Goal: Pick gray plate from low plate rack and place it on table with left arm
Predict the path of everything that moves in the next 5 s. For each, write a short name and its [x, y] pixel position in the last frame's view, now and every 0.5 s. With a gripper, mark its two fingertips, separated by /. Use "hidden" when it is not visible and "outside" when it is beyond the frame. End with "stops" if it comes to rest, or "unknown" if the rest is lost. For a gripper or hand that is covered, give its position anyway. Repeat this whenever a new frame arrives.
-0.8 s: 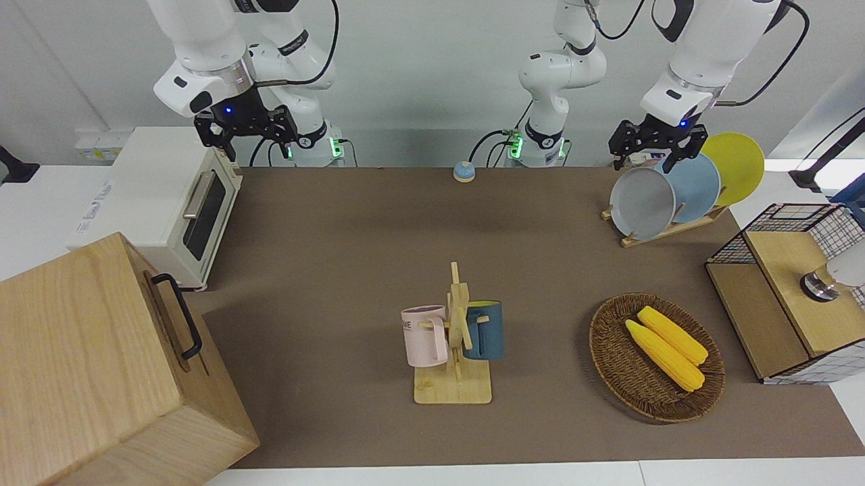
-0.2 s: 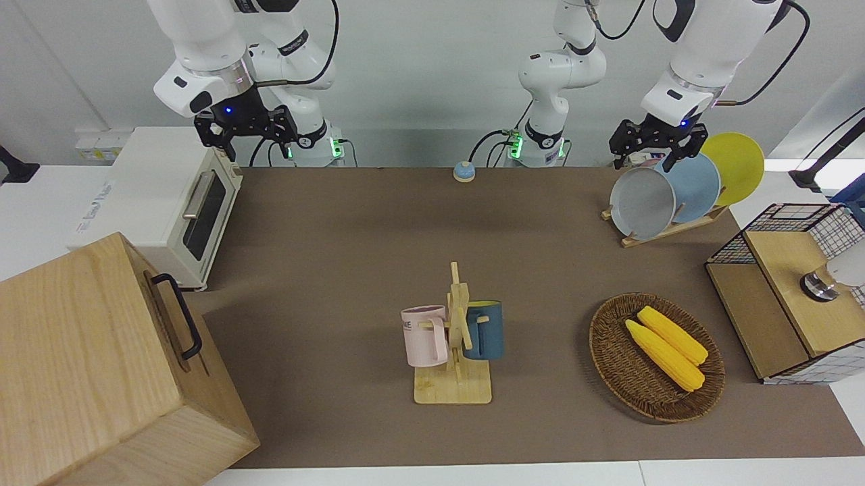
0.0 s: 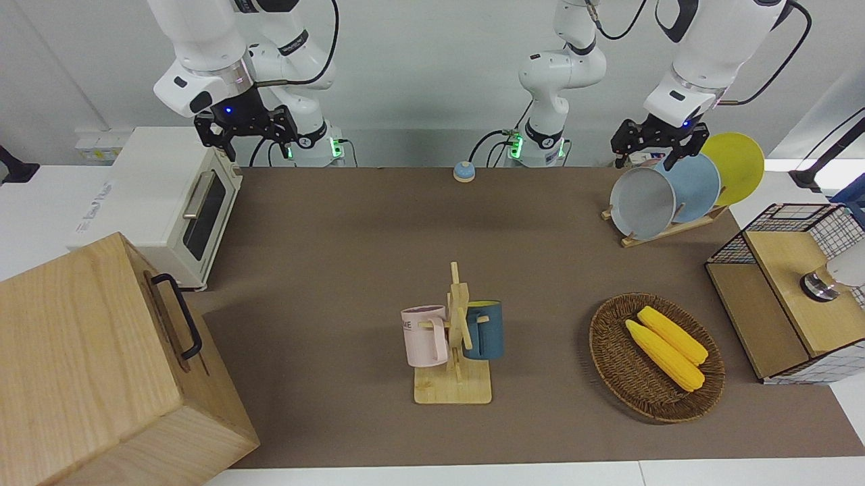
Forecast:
robot's left gripper: [620, 165]/[665, 167] [622, 160]/[666, 161] [617, 159]/[659, 159] [635, 162]/[675, 161] [651, 169]/[690, 165] [652, 176]/[688, 169] [643, 188]/[678, 179] [648, 190]/[678, 181] [654, 193]/[666, 190] [658, 193]/[664, 191] [667, 184]/[672, 182]

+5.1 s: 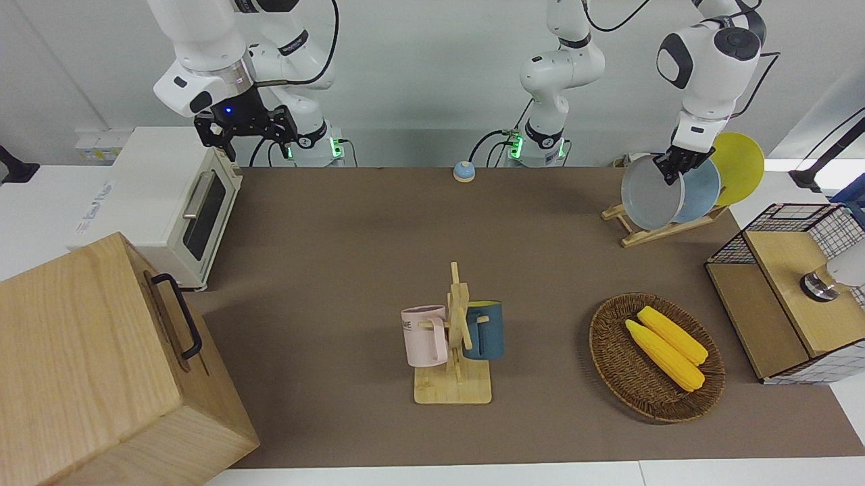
gray plate: [653, 192] [655, 183] [629, 189] [600, 197] [575, 205] [569, 212] [558, 220] [547, 226] [539, 231] stops
robot's left gripper: [668, 181]/[674, 179] [674, 169]/[678, 168] [638, 180]/[642, 180] [605, 191]/[609, 192] [593, 201]/[597, 202] [586, 211]/[590, 212] [575, 217]/[579, 218] [567, 217]/[581, 222] [578, 216]/[604, 224] [616, 195]/[653, 200] [637, 170]/[682, 173]

